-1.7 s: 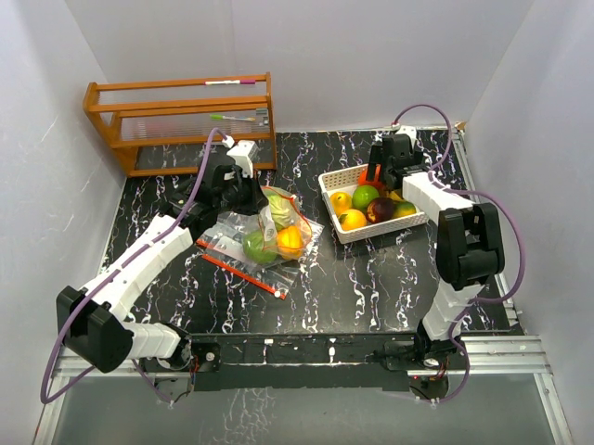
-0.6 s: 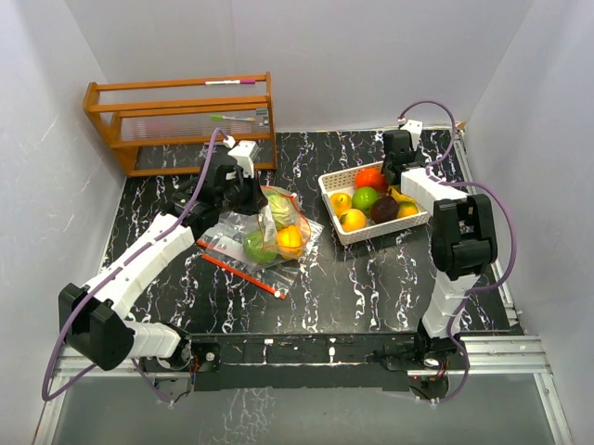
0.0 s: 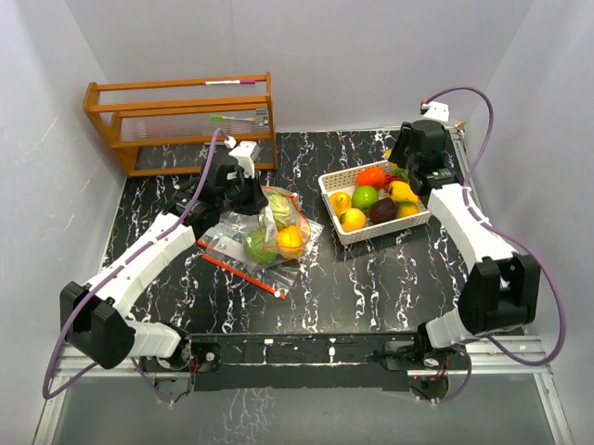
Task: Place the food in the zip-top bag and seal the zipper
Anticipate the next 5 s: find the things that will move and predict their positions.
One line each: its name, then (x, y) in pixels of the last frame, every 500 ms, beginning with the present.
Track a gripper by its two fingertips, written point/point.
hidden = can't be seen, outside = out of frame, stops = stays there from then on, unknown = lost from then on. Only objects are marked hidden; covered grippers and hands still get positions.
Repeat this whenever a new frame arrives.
clear zip-top bag with red zipper: (277, 228) (277, 228) (277, 228) (277, 229) (277, 229) (278, 228) (281, 224) (284, 225) (285, 236) (286, 245) (285, 248)
clear zip-top bag with red zipper: (245, 235) (245, 235) (245, 235) (245, 235) (245, 235) (244, 235) (242, 232) (239, 229) (236, 224) stops
pale green cabbage: (278, 210) (277, 210) (277, 210) (276, 210) (276, 210) (276, 210) (276, 209) (274, 213) (270, 229) (266, 241) (267, 238)
darker green cabbage: (260, 247) (260, 247) (260, 247) (260, 247) (261, 247) (263, 248) (272, 248) (279, 252) (283, 263) (285, 271) (282, 273)
orange-yellow bell pepper: (290, 242) (290, 242) (290, 242) (290, 243) (290, 243) (291, 242) (298, 237) (302, 237) (303, 243) (303, 249) (303, 250)
yellow starfruit: (397, 156) (376, 173) (354, 190) (333, 207) (311, 224) (296, 234) (295, 230) (296, 229) (298, 236) stops
robot's left gripper: (267, 201)/(268, 201) (270, 205)/(271, 205) (272, 204)/(273, 204) (270, 204)/(271, 204) (270, 204)/(271, 205) (270, 204)/(271, 205) (271, 207)/(272, 207) (266, 193)/(268, 193) (270, 212)/(271, 212) (280, 222)/(284, 221) (254, 198)/(283, 196)
robot's right gripper: (397, 148)/(409, 151) (360, 182)/(370, 180) (292, 224)/(301, 219) (287, 221)/(298, 218) (283, 212)/(308, 203) (301, 231)/(324, 228) (311, 236)/(313, 236) (287, 183)/(289, 182) (286, 208)/(287, 207) (295, 216)/(297, 215) (296, 217)/(297, 216)

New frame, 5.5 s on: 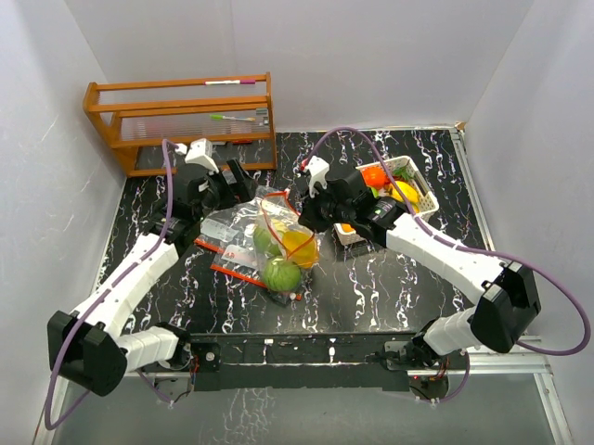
clear zip-top bag with red zipper: (286, 245) (290, 245) (294, 246) (294, 246) (294, 246) (294, 246) (298, 243) (303, 237) (304, 237) (303, 240) (301, 243)
pale green cabbage: (269, 237) (273, 236) (278, 235) (278, 235) (278, 235) (278, 235) (279, 235) (282, 234) (279, 240) (279, 245) (278, 249)
darker green cabbage: (281, 274) (284, 273) (286, 272) (286, 272) (286, 272) (286, 272) (291, 265) (300, 253) (301, 254) (299, 257) (298, 260)
orange-yellow bell pepper: (303, 253) (306, 254) (308, 255) (308, 255) (308, 255) (308, 255) (307, 243) (305, 225) (300, 220) (298, 223) (296, 227)
yellow starfruit: (298, 244) (305, 237) (311, 231) (311, 231) (311, 231) (311, 231) (314, 229) (318, 225) (317, 228) (316, 231) (315, 235)
robot's left gripper: (228, 190)/(258, 182) (255, 198)/(277, 192) (255, 201)/(277, 195) (254, 214)/(273, 210) (254, 215)/(274, 211) (255, 216)/(274, 212) (251, 212)/(272, 210) (248, 195)/(269, 207) (261, 197)/(276, 213) (276, 199)/(283, 213) (286, 213)/(287, 216)
robot's right gripper: (298, 221)/(300, 220) (299, 216)/(318, 205) (290, 197)/(320, 191) (296, 179)/(322, 182) (287, 185)/(312, 189) (286, 197)/(306, 198) (299, 199)/(300, 199) (287, 199)/(287, 198) (284, 205)/(285, 204) (284, 210)/(284, 209) (284, 212)/(284, 211)

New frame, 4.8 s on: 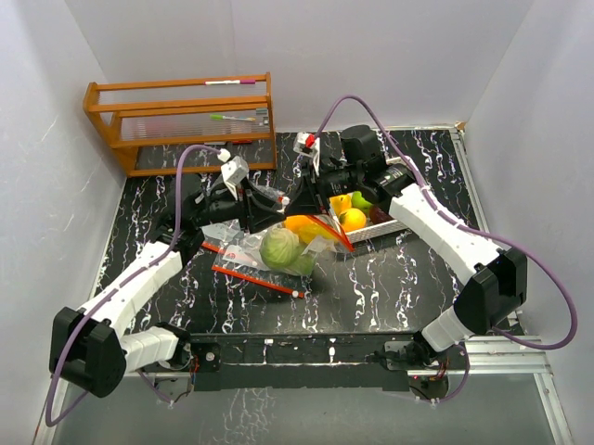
clear zip-top bag with red zipper: (302, 242) (300, 245) (299, 248) (298, 248) (298, 248) (297, 249) (296, 249) (296, 250) (297, 250) (292, 249) (289, 247)
pale green cabbage: (278, 248) (277, 251) (276, 254) (275, 254) (275, 255) (274, 255) (272, 255) (272, 255) (274, 256) (269, 257) (266, 253)
darker green cabbage: (298, 260) (297, 261) (296, 263) (296, 263) (295, 263) (294, 264) (292, 265) (291, 266) (292, 267) (287, 268) (283, 265)
orange-yellow bell pepper: (297, 225) (295, 229) (294, 233) (293, 234) (293, 234) (293, 235) (292, 235) (291, 236) (291, 236) (286, 233) (282, 230)
yellow starfruit: (316, 234) (315, 236) (315, 239) (314, 239) (313, 239) (314, 241) (315, 243) (316, 243) (315, 243) (309, 242) (305, 240)
robot's left gripper: (282, 206)/(286, 215) (288, 217)/(288, 219) (285, 228)/(285, 229) (284, 227)/(285, 228) (284, 226)/(284, 227) (283, 226)/(283, 227) (283, 226)/(283, 227) (285, 222)/(286, 226) (290, 224)/(290, 225) (285, 219)/(285, 220) (283, 214)/(283, 215)
robot's right gripper: (283, 212)/(283, 211) (285, 214)/(286, 212) (293, 224)/(295, 207) (287, 226)/(288, 205) (278, 221)/(279, 206) (278, 217)/(278, 212) (284, 219)/(285, 217) (285, 220)/(286, 217) (284, 223)/(285, 220) (285, 215)/(286, 212) (290, 221)/(291, 218)

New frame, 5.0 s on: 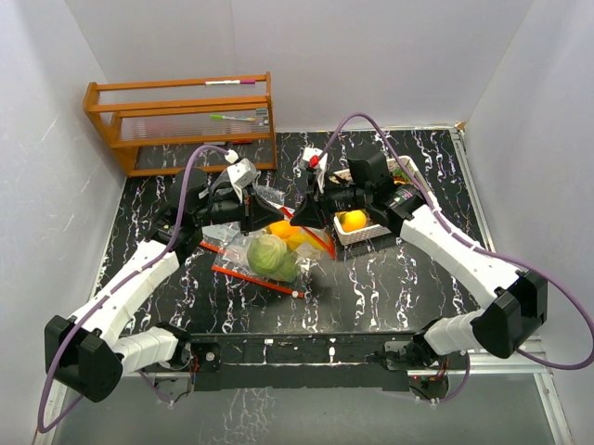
clear zip-top bag with red zipper: (289, 247) (284, 242) (280, 229) (272, 218) (259, 203) (230, 189) (194, 190) (160, 222) (123, 248) stops
pale green cabbage: (266, 253) (263, 247) (259, 235) (248, 220) (238, 209) (219, 204) (194, 202) (174, 218) (150, 228) stops
darker green cabbage: (283, 265) (280, 261) (279, 250) (271, 239) (254, 220) (225, 203) (197, 209) (171, 241) (145, 262) (141, 261) (138, 261)
orange-yellow bell pepper: (282, 230) (280, 225) (282, 213) (278, 202) (260, 189) (224, 179) (193, 181) hidden hidden hidden (121, 239)
yellow starfruit: (305, 240) (305, 237) (304, 230) (301, 223) (282, 205) (242, 182) (204, 177) hidden (99, 244) stops
robot's left gripper: (283, 214)/(283, 215) (277, 206)/(278, 207) (265, 187)/(266, 188) (251, 172)/(253, 172) (241, 160)/(242, 161) (220, 147)/(222, 148) (177, 155)/(179, 155) (177, 168)/(208, 157) (192, 159)/(222, 156) (186, 194)/(217, 186) (169, 198)/(202, 187)
robot's right gripper: (290, 221)/(291, 218) (300, 228)/(301, 225) (314, 228)/(315, 225) (320, 232)/(322, 229) (319, 237)/(329, 227) (323, 204)/(350, 192) (323, 212)/(349, 203) (320, 222)/(345, 212) (286, 266)/(308, 250) (271, 285)/(294, 262) (261, 288)/(275, 265)

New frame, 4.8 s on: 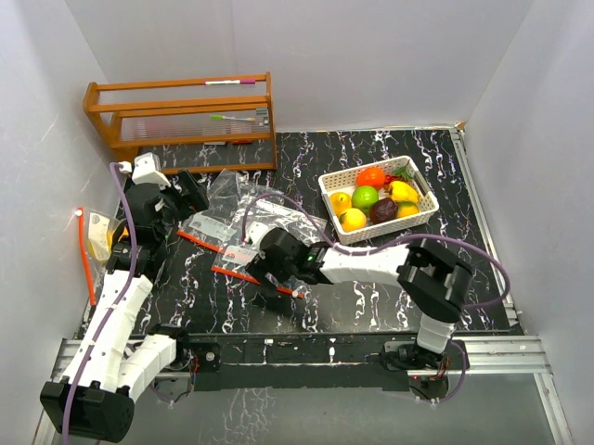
clear zip-top bag with red zipper: (270, 247) (271, 245) (273, 239) (275, 236) (275, 235) (275, 235) (274, 236) (276, 231) (287, 217) (285, 216) (278, 219)
robot's left gripper: (171, 197)/(204, 186) (167, 198)/(200, 187) (167, 199)/(201, 189) (167, 199)/(202, 189) (167, 198)/(202, 188) (167, 198)/(201, 188) (165, 199)/(200, 189) (165, 198)/(200, 189) (177, 192)/(211, 186) (228, 186)/(247, 191) (237, 181)/(249, 186)
robot's right gripper: (262, 281)/(280, 258) (260, 285)/(271, 268) (265, 278)/(269, 271) (270, 266)/(271, 265) (250, 269)/(269, 245) (245, 273)/(262, 246) (244, 268)/(257, 252) (249, 261)/(250, 260) (275, 223)/(277, 223) (271, 194)/(272, 194) (270, 198)/(271, 198)

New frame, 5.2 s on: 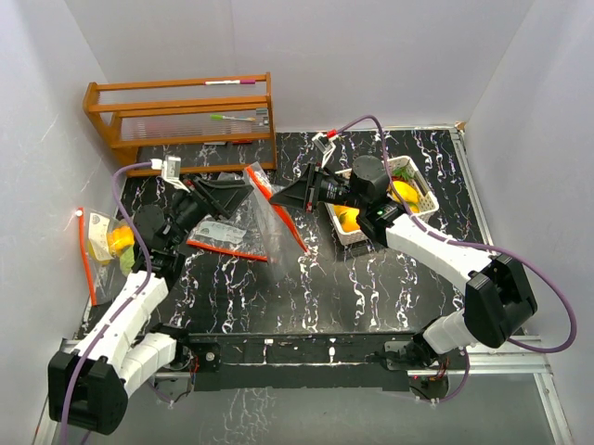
clear zip-top bag with red zipper: (276, 221) (275, 217) (275, 214) (274, 210) (274, 207) (273, 203) (273, 200) (273, 196) (272, 193) (272, 190) (271, 186)
robot's left gripper: (244, 181)/(252, 185) (258, 198)/(264, 211) (287, 222)/(292, 233) (280, 214)/(284, 218) (283, 210)/(289, 217) (292, 206)/(294, 207) (287, 203)/(293, 208) (288, 202)/(294, 211) (280, 209)/(290, 222) (293, 212)/(299, 220) (294, 207)/(299, 219)
robot's right gripper: (270, 198)/(270, 198) (274, 189)/(274, 189) (269, 170)/(270, 170) (271, 167)/(271, 167) (272, 167)/(272, 167) (272, 168)/(272, 168) (275, 170)/(275, 170) stops

